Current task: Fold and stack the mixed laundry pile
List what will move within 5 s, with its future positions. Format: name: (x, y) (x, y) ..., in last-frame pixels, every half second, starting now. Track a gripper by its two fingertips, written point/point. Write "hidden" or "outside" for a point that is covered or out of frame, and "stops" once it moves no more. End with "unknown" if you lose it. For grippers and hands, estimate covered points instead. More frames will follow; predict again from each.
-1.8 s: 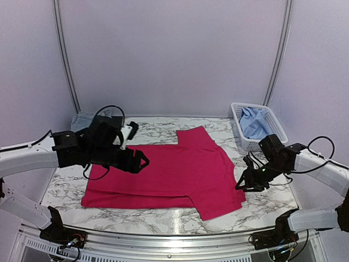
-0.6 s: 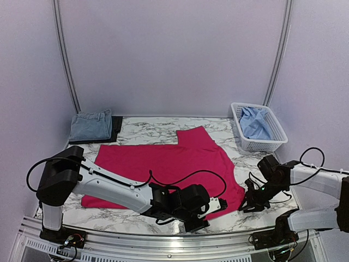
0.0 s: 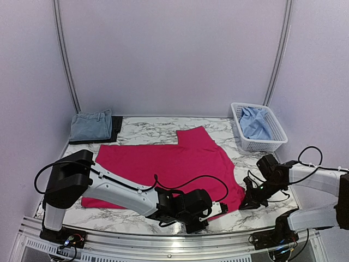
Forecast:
robot's left gripper: (206, 219)/(207, 225) (205, 216)/(205, 216) (194, 188)/(194, 188) (187, 170)/(187, 170) (183, 167)/(183, 167) (164, 158)/(177, 167) (136, 183)/(147, 184) (113, 190)/(123, 189) (94, 177)/(111, 174) (107, 169)/(126, 165) (105, 183)/(123, 179)
robot's right gripper: (240, 207)/(240, 207) (240, 204)/(240, 204) (235, 182)/(235, 182) (227, 167)/(227, 167) (222, 162)/(222, 162) (219, 155)/(225, 158) (203, 175)/(210, 176) (208, 198)/(215, 199) (214, 193)/(221, 194) (203, 170)/(211, 171) (207, 185)/(215, 186)

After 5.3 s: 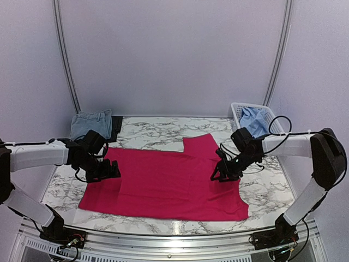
red T-shirt: (168, 182) (168, 182) (168, 182) (168, 181) (167, 180) (167, 180) (167, 179) (166, 179) (165, 183) (164, 188) (164, 190)
robot's left gripper: (101, 179)/(120, 175) (97, 144)/(113, 139) (100, 142)/(113, 138) (101, 146)/(111, 144) (101, 148)/(109, 148) (106, 147)/(108, 147) (106, 146)/(106, 146) (101, 140)/(101, 140) (96, 154)/(96, 154) (97, 171)/(98, 171) (83, 153)/(95, 158)
robot's right gripper: (211, 178)/(219, 180) (208, 137)/(215, 138) (209, 141)/(216, 141) (210, 141)/(210, 141) (208, 138)/(208, 138) (208, 138)/(208, 138) (210, 136)/(210, 136) (216, 131)/(216, 131) (221, 155)/(221, 155) (223, 177)/(223, 177) (226, 174)/(234, 175)

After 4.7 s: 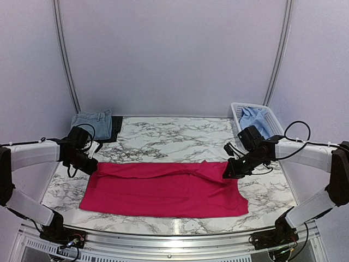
robot's left gripper: (93, 167)/(96, 169) (95, 146)/(108, 152) (119, 137)/(130, 147) (119, 137)/(130, 146) (119, 137)/(130, 147) (119, 137)/(130, 147) (118, 137)/(130, 147) (119, 138)/(131, 148) (119, 136)/(131, 146) (111, 134)/(126, 145) (109, 155)/(124, 159)
robot's right gripper: (223, 177)/(224, 177) (223, 165)/(231, 166) (210, 161)/(217, 161) (206, 168)/(211, 168) (207, 163)/(210, 163) (207, 166)/(212, 165) (207, 168)/(210, 167) (208, 169)/(208, 169) (203, 181)/(203, 181) (195, 190)/(202, 188) (201, 172)/(208, 171)

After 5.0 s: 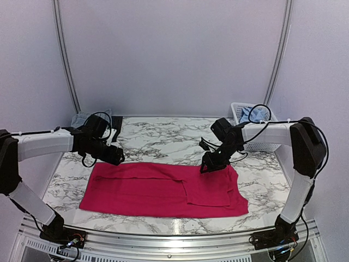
red T-shirt: (164, 191) (171, 187) (172, 186) (172, 186) (172, 186) (171, 186) (171, 186) (171, 186) (168, 184) (163, 182) (160, 181)
robot's left gripper: (109, 155)/(124, 159) (90, 168)/(101, 170) (95, 166)/(104, 164) (98, 178)/(105, 175) (103, 175)/(103, 175) (95, 178)/(101, 178) (93, 157)/(103, 155) (96, 163)/(104, 162) (98, 163)/(98, 163) (92, 164)/(92, 164) (81, 155)/(92, 154)
robot's right gripper: (201, 172)/(208, 171) (214, 170)/(221, 170) (214, 158)/(222, 158) (226, 160)/(234, 161) (232, 162)/(239, 163) (231, 161)/(237, 163) (227, 159)/(232, 161) (229, 161)/(229, 161) (232, 157)/(232, 157) (225, 153)/(226, 154) (211, 144)/(216, 145)

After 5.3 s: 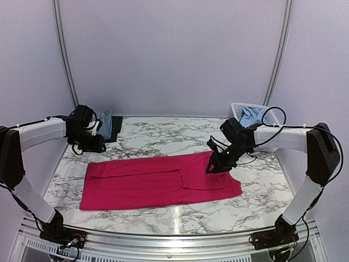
red T-shirt: (160, 181) (156, 175) (151, 168) (151, 168) (154, 173) (158, 179) (163, 176) (166, 168) (168, 169) (171, 171) (172, 172)
robot's left gripper: (97, 150)/(105, 150) (103, 164)/(108, 164) (110, 160)/(113, 161) (114, 176)/(114, 176) (135, 204)/(135, 204) (121, 174)/(127, 175) (114, 165)/(121, 165) (129, 176)/(134, 178) (143, 195)/(145, 196) (153, 207)/(158, 209) (119, 155)/(141, 154)
robot's right gripper: (207, 171)/(212, 171) (206, 167)/(211, 167) (197, 129)/(202, 129) (193, 153)/(198, 153) (205, 147)/(210, 147) (198, 160)/(201, 160) (191, 139)/(194, 138) (194, 131)/(199, 130) (182, 177)/(187, 177) (196, 174)/(201, 173) (215, 119)/(231, 120)

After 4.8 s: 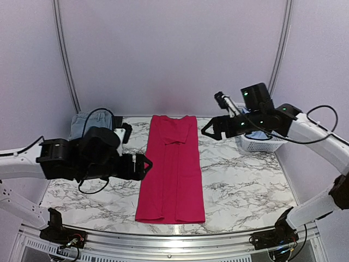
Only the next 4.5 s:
red T-shirt: (172, 172) (172, 172) (172, 172) (172, 172) (172, 172) (172, 172) (172, 174) (172, 167) (172, 156) (173, 149)
robot's left gripper: (129, 162)/(152, 165) (118, 204)/(133, 205) (130, 219)/(139, 219) (136, 220)/(144, 219) (131, 219)/(138, 218) (135, 217)/(142, 217) (140, 222)/(140, 222) (139, 201)/(139, 201) (144, 162)/(144, 162) (150, 143)/(150, 143)
robot's right gripper: (202, 132)/(218, 129) (209, 190)/(220, 191) (204, 212)/(212, 213) (202, 216)/(208, 217) (199, 216)/(204, 217) (199, 217)/(203, 218) (202, 221)/(202, 221) (199, 201)/(199, 201) (198, 160)/(198, 160) (198, 141)/(198, 141)

